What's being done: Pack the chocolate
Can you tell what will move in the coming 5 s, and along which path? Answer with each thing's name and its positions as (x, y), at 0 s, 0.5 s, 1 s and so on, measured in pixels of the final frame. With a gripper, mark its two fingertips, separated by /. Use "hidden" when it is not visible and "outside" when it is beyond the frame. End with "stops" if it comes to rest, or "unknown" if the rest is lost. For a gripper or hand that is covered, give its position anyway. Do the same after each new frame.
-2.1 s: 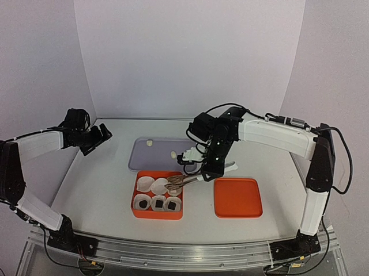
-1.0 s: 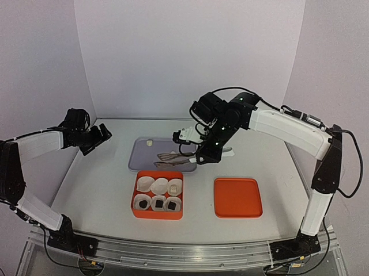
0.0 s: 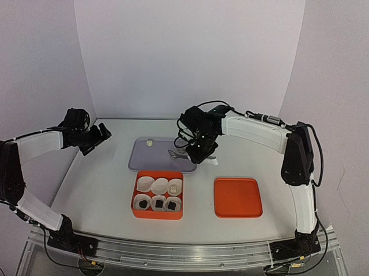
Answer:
metal tongs with white handle: (193, 156) (190, 157) (189, 158) (190, 158) (190, 155) (188, 152) (187, 162) (186, 173) (185, 177) stops
oval white chocolate: (174, 155) (174, 155) (174, 154) (174, 153) (173, 150) (164, 149) (159, 163) (157, 178) (157, 183) stops
robot's right gripper: (194, 161)/(200, 157) (191, 163)/(198, 158) (190, 163)/(196, 159) (190, 163)/(195, 160) (191, 161)/(195, 158) (190, 157)/(194, 153) (190, 176)/(192, 171) (191, 178)/(192, 174) stops

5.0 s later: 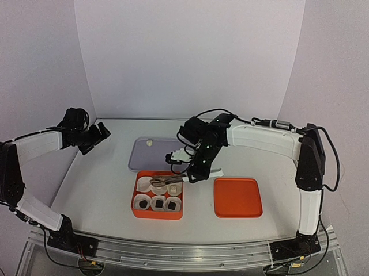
metal tongs with white handle: (185, 177) (187, 178) (188, 179) (186, 178) (183, 165) (177, 152) (172, 147) (171, 149) (169, 149) stops
robot's right gripper: (191, 181)/(192, 176) (193, 182)/(194, 177) (194, 183)/(195, 178) (192, 183)/(193, 175) (190, 174)/(192, 167) (179, 152)/(183, 145) (175, 152)/(180, 146) (174, 155)/(180, 149) (172, 154)/(178, 149) (170, 155)/(177, 149) (169, 154)/(175, 150)

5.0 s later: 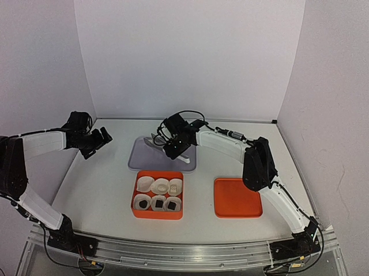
metal tongs with white handle: (167, 149) (167, 150) (168, 146) (169, 150) (170, 164) (172, 173) (174, 177) stops
round white chocolate: (149, 142) (149, 142) (149, 139) (144, 145) (138, 162) (140, 175) (143, 180) (143, 181) (144, 182) (144, 183) (145, 186)
robot's right gripper: (169, 155)/(175, 150) (169, 154)/(174, 151) (170, 153)/(174, 149) (173, 152)/(177, 148) (175, 171)/(177, 166) (178, 175)/(179, 170) (180, 181)/(182, 176) stops

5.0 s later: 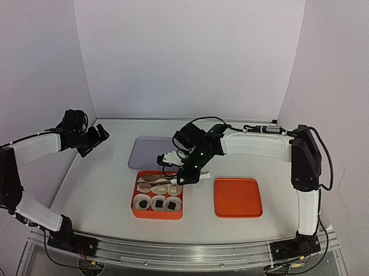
metal tongs with white handle: (173, 179) (177, 169) (183, 150) (216, 143) (235, 141) (232, 146) (231, 150) stops
robot's right gripper: (179, 184)/(181, 176) (179, 181)/(180, 175) (189, 158)/(192, 151) (230, 131)/(236, 130) (231, 146)/(237, 146) (228, 154)/(236, 155) (224, 153)/(240, 155) (237, 147)/(256, 148) (253, 183)/(267, 184) (255, 193)/(263, 194) (258, 194)/(258, 194)

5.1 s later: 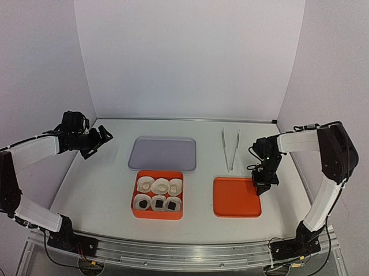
orange square lid: (236, 197) (237, 185) (233, 163) (222, 143) (217, 144) (211, 145) (204, 145) (196, 142) (194, 142) (194, 142) (202, 141)
robot's left gripper: (97, 150)/(112, 137) (105, 146)/(119, 134) (156, 132)/(168, 127) (192, 145)/(199, 141) (197, 143)/(201, 140) (199, 138)/(200, 137) (190, 135)/(191, 134) (181, 138)/(182, 136) (180, 140)/(181, 139) (178, 146)/(184, 135) (170, 133)/(183, 114)
robot's right gripper: (258, 194)/(258, 194) (261, 180)/(262, 180) (258, 156)/(258, 156) (246, 141)/(246, 141) (239, 143)/(239, 143) (234, 139)/(238, 140) (217, 147)/(227, 137) (195, 167)/(197, 146) (190, 158)/(192, 142) (190, 145)/(191, 143) (196, 142)/(196, 140)

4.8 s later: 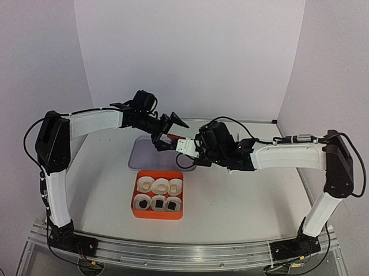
orange square lid: (194, 143) (216, 136) (202, 155) (182, 166) (176, 178) (172, 185) (170, 186) (170, 187) (174, 187) (178, 189) (181, 190)
robot's left gripper: (175, 148)/(188, 127) (136, 105)/(154, 89) (120, 152)/(137, 141) (128, 173)/(139, 161) (134, 176)/(145, 165) (135, 179)/(146, 168) (135, 180)/(146, 168) (135, 180)/(146, 169) (135, 180)/(146, 169) (135, 183)/(147, 172) (138, 183)/(151, 172)
robot's right gripper: (192, 146)/(192, 145) (210, 133)/(211, 132) (206, 143)/(207, 144) (187, 156)/(188, 157) (176, 170)/(176, 171) (177, 174)/(177, 175) (177, 177)/(178, 179) (179, 179)/(180, 182) (182, 176)/(186, 182) (185, 179)/(190, 186) (188, 180)/(194, 188)

